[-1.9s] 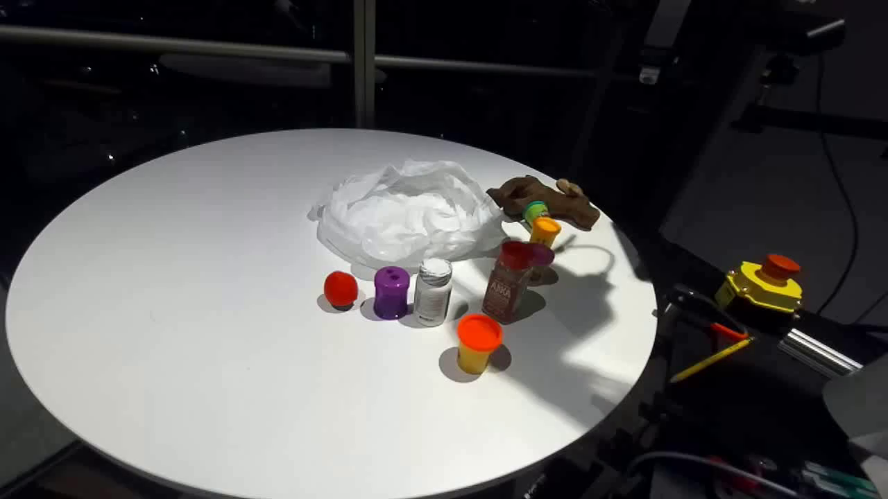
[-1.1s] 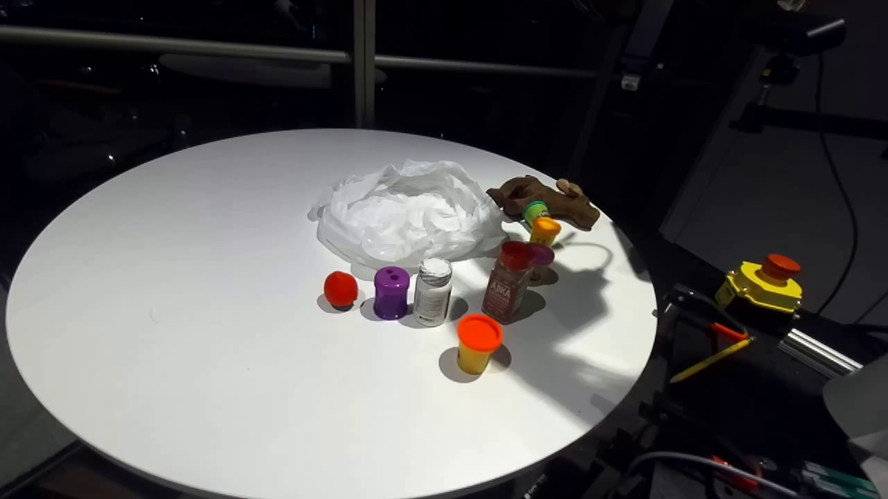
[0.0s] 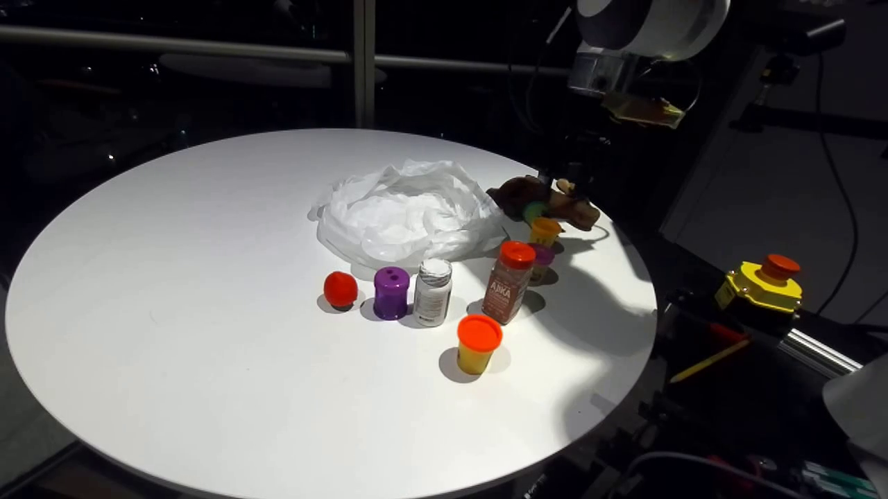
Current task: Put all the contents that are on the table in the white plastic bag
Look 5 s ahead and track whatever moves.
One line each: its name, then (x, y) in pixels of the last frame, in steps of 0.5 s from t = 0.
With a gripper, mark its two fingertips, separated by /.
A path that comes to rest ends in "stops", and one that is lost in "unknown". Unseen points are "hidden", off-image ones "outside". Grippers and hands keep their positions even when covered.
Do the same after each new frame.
play-dough tub with teal lid: (538, 216) (538, 216) (538, 216) (536, 213) (502, 176) (433, 160) (413, 187) (395, 201) (383, 208) stops
gripper: (577, 195)/(544, 197) (570, 209)/(537, 211) (560, 216)/(532, 218) (548, 216)/(533, 217) (514, 174)/(499, 178) (443, 158)/(428, 162) (420, 191)/(405, 193) (410, 175)/(383, 175) (464, 178)/(429, 180) (553, 191)/(514, 195) (594, 203)/(554, 211)

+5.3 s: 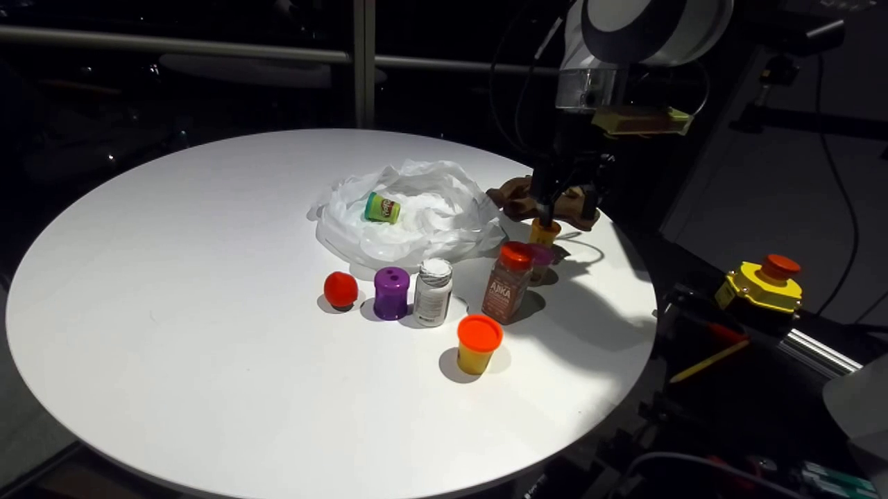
play-dough tub with light orange lid: (544, 234) (544, 234) (539, 225) (534, 213) (517, 206) (485, 205) (461, 206) stops
gripper: (587, 218)/(548, 226) (568, 217)/(532, 225) (566, 226)/(532, 233) (556, 231)/(536, 234) (527, 174)/(506, 176) (486, 176)/(466, 180) (475, 197)/(452, 202) (495, 162)/(459, 168) (555, 192)/(522, 200) (578, 231)/(554, 245) (569, 251)/(547, 269)

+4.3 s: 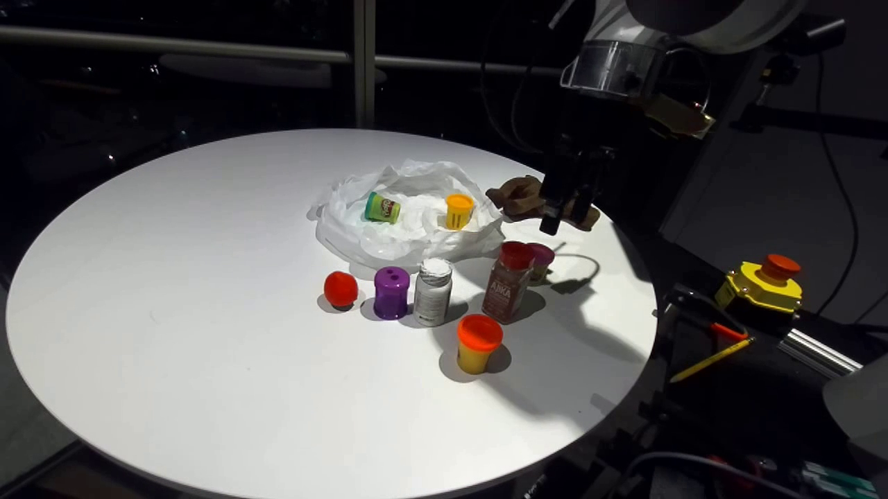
play-dough tub with magenta lid: (536, 265) (537, 263) (538, 262) (537, 246) (508, 195) (476, 184) (456, 201) (448, 218) (443, 227) stops
gripper: (574, 221)/(549, 232) (575, 247)/(552, 264) (554, 253)/(531, 273) (548, 255)/(536, 266) (529, 203)/(514, 211) (474, 175)/(455, 179) (463, 212)/(445, 217) (456, 221)/(434, 225) (474, 199)/(436, 206) (518, 197)/(477, 208) (546, 231)/(516, 250)

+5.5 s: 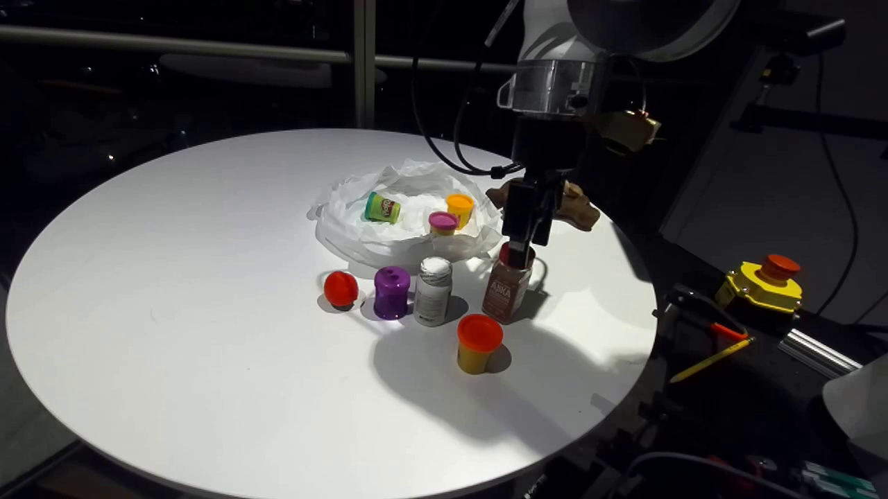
spice jar with red lid: (508, 283) (507, 282) (497, 263) (473, 214) (423, 172) (405, 195) (400, 212) (400, 219) stops
gripper: (538, 244)/(518, 267) (530, 265)/(520, 281) (519, 251)/(510, 264) (499, 196)/(488, 211) (444, 153)/(427, 164) (422, 181)/(404, 191) (418, 201)/(400, 210) (415, 186)/(385, 197) (420, 161)/(378, 175) (479, 237)/(454, 269) (480, 256)/(462, 292)

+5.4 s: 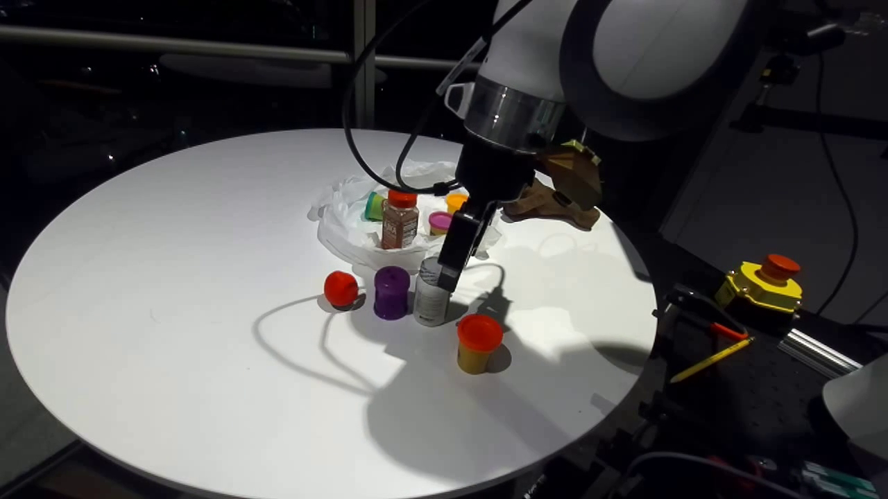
small white bottle: (433, 292) (434, 291) (452, 276) (414, 215) (364, 155) (359, 171) (363, 189) (368, 203) (369, 207) (369, 207) hidden
gripper: (466, 254)/(448, 288) (448, 255)/(429, 284) (457, 262)/(447, 279) (432, 203)/(416, 217) (376, 143)/(355, 150) (370, 156)/(349, 162) (376, 180)/(356, 186) (383, 189)/(359, 196) (372, 167)/(331, 176) (348, 186)/(297, 203) (373, 254)/(335, 285)

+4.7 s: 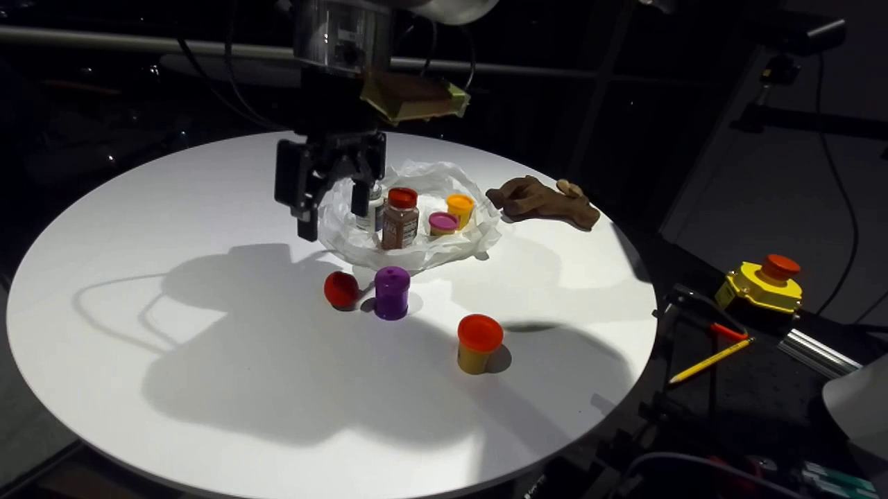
small red ball: (341, 290) (341, 290) (341, 289) (341, 281) (322, 230) (366, 131) (419, 140) (424, 167) (419, 177) hidden hidden
gripper: (357, 211)/(310, 234) (374, 265)/(338, 297) (370, 275)/(341, 300) (361, 280)/(344, 295) (343, 241)/(325, 256) (376, 116)/(357, 125) (444, 148)/(428, 155) (435, 165)/(419, 167) (438, 157)/(410, 157) (437, 126)/(399, 122) (471, 144)/(428, 147)

